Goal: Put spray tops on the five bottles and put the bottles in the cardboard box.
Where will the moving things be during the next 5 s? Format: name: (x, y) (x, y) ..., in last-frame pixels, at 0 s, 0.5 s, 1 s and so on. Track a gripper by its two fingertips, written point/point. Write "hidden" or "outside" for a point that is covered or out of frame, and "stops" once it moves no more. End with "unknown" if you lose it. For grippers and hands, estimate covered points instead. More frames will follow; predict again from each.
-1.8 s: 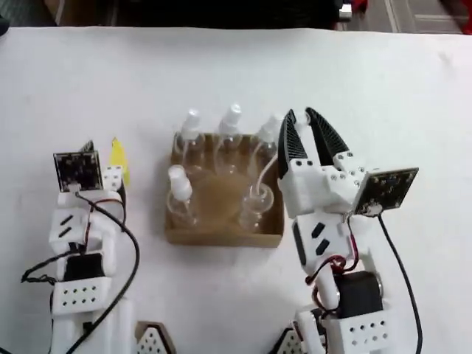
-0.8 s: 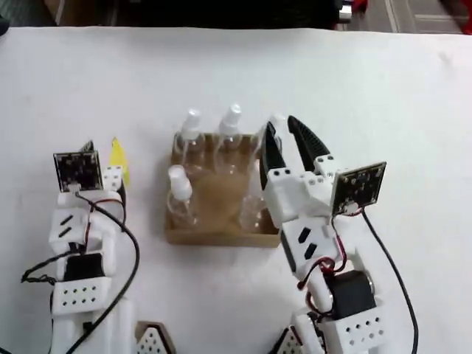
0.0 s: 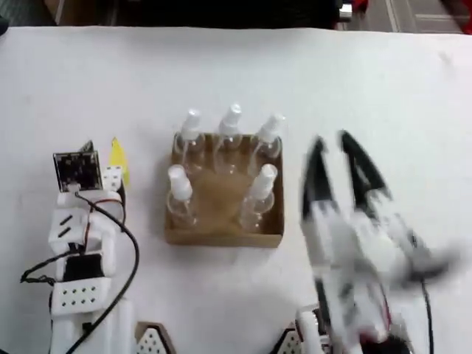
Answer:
left gripper: (91, 140)/(115, 136) (91, 140)/(115, 136) (91, 140)/(115, 136) (91, 140)/(115, 136) (91, 140)/(115, 136) (99, 153)/(122, 151) (111, 174)/(134, 175) (116, 192)/(139, 193) (111, 203)/(133, 204) (108, 213)/(128, 213) (107, 221)/(124, 219)
right gripper: (319, 136)/(343, 131) (389, 302)/(425, 290) (373, 274)/(405, 265) (319, 200)/(341, 198) (303, 181)/(321, 182) (303, 179)/(320, 180) (305, 179)/(322, 180) (311, 178)/(328, 180) (322, 177)/(339, 180) (328, 184)/(343, 187) (325, 202)/(337, 204)

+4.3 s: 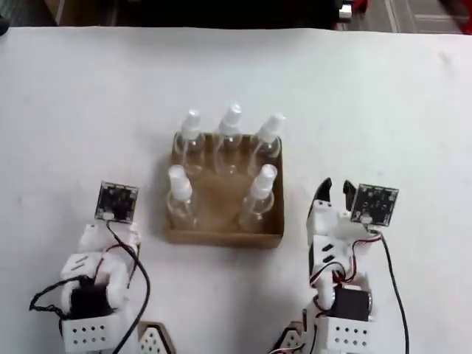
left gripper: (108, 209)/(130, 211) (107, 218)/(125, 217) (106, 226)/(121, 222) (116, 233)/(128, 231) (124, 237)/(133, 237) stops
right gripper: (329, 177)/(346, 180) (326, 195)/(339, 197) (324, 213)/(332, 214) (322, 231)/(330, 233) (321, 243)/(329, 245) stops

